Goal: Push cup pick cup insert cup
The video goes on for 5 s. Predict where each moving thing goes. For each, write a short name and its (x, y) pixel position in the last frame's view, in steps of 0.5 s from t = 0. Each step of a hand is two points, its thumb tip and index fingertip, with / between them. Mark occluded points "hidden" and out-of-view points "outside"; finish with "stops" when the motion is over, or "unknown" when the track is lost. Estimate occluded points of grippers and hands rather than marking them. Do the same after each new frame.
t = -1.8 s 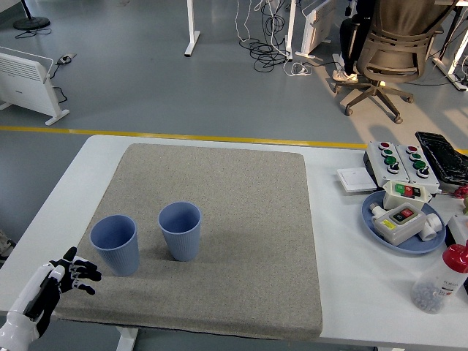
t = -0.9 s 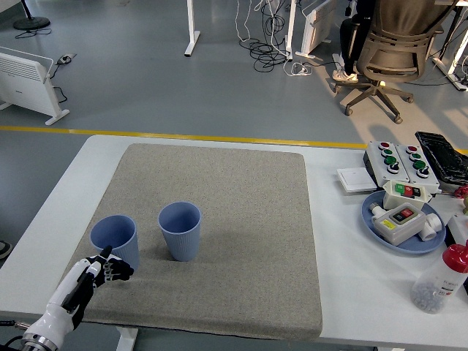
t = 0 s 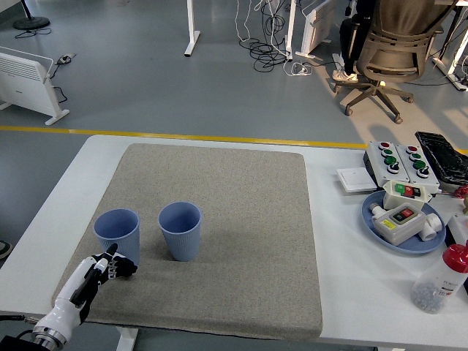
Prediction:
blue ribbed plastic cup: (118, 238) (118, 235) (121, 229) (124, 222) (127, 212) (130, 203) (132, 195) (132, 191) stops
white and black robot hand: (115, 245)/(132, 263) (116, 241)/(133, 259) (118, 235)/(134, 252) (120, 226)/(137, 243) (125, 215)/(139, 231) (129, 204)/(142, 220) (130, 194)/(142, 210) (130, 188)/(142, 204) (132, 187)/(144, 203) (128, 186)/(140, 202) (125, 178)/(135, 181)

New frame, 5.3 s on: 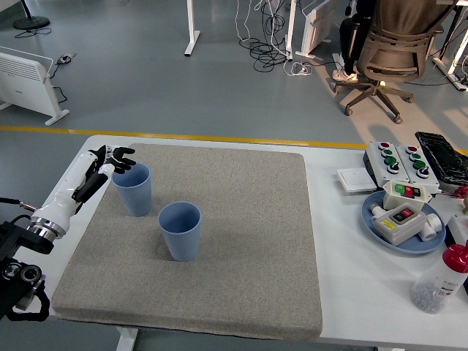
blue ribbed plastic cup: (181, 230) (181, 230) (181, 230) (180, 230) (177, 228) (171, 212) (156, 171) (139, 149) (131, 149) (126, 153) (128, 164)
white and black robot hand: (129, 167)/(134, 151) (188, 225)/(193, 179) (184, 246)/(199, 191) (179, 246)/(198, 204) (177, 243)/(194, 202) (171, 225)/(188, 184) (157, 184)/(173, 143) (141, 159)/(154, 121) (133, 159)/(145, 121) (129, 162)/(138, 125) (132, 172)/(137, 135)

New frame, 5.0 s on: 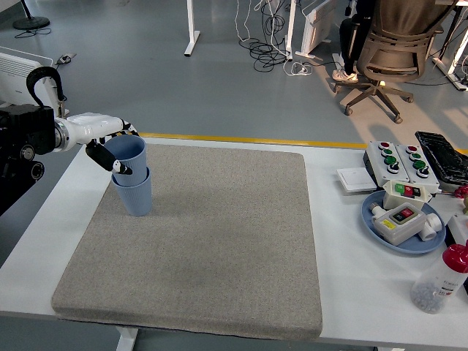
blue ribbed plastic cup: (128, 164) (132, 182) stops
white and black robot hand: (132, 172)/(137, 135) (136, 169)/(133, 123) (115, 97)/(111, 79) (78, 96)/(99, 112) (100, 163)/(128, 178) (100, 172)/(128, 184) (70, 170)/(94, 176) (44, 172)/(61, 172) (41, 170)/(57, 171) (35, 168)/(52, 169) (34, 169)/(50, 170)

